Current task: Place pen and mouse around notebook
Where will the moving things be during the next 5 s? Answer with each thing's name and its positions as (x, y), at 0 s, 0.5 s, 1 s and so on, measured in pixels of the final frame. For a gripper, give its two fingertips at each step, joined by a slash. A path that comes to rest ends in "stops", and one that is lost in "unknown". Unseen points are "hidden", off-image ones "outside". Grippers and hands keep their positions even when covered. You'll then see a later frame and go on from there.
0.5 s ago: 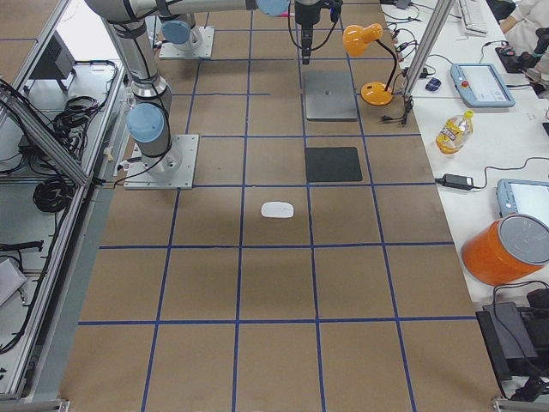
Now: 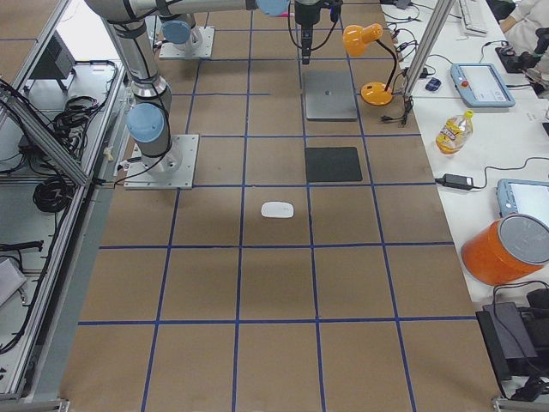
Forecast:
white computer mouse: (277, 209) (277, 209) (277, 209) (277, 209) (277, 209) (277, 209) (277, 209) (277, 209) (282, 207) (296, 199) (321, 175)
robot's left gripper: outside outside outside outside outside outside/(284, 1) (281, 2)/(282, 10) (280, 8)/(281, 16) (282, 13)/(283, 18) (283, 16)/(283, 18) (290, 10)/(290, 11)
robot's right gripper: (307, 48)/(306, 64) (307, 49)/(307, 66) (313, 65)/(314, 82) (312, 109)/(317, 130) (296, 162)/(300, 185) (280, 187)/(282, 209) (277, 198)/(277, 219) (277, 200)/(277, 221) (278, 204)/(278, 219) (293, 198)/(293, 212) (322, 170)/(324, 183)

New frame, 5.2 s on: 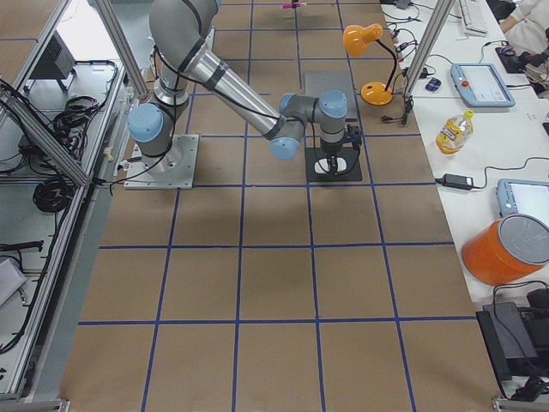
pink pen: (294, 5) (299, 16) (304, 27) (307, 34) hidden (291, 77) (288, 86) (286, 93) stops
robot's left gripper: (294, 8)/(294, 10) (301, 13)/(302, 14) (306, 23)/(308, 25) (307, 41)/(309, 42) (303, 59)/(306, 60) (290, 80)/(294, 81) (284, 90)/(287, 91) (280, 87)/(293, 91) (289, 70)/(304, 77) (302, 42)/(313, 49) (303, 11)/(309, 20)
robot's right gripper: (329, 162)/(331, 174) (336, 154)/(338, 166) (335, 154)/(337, 168) (334, 142)/(337, 161) (322, 104)/(323, 123) (310, 61)/(310, 80) (301, 54)/(301, 71) stops

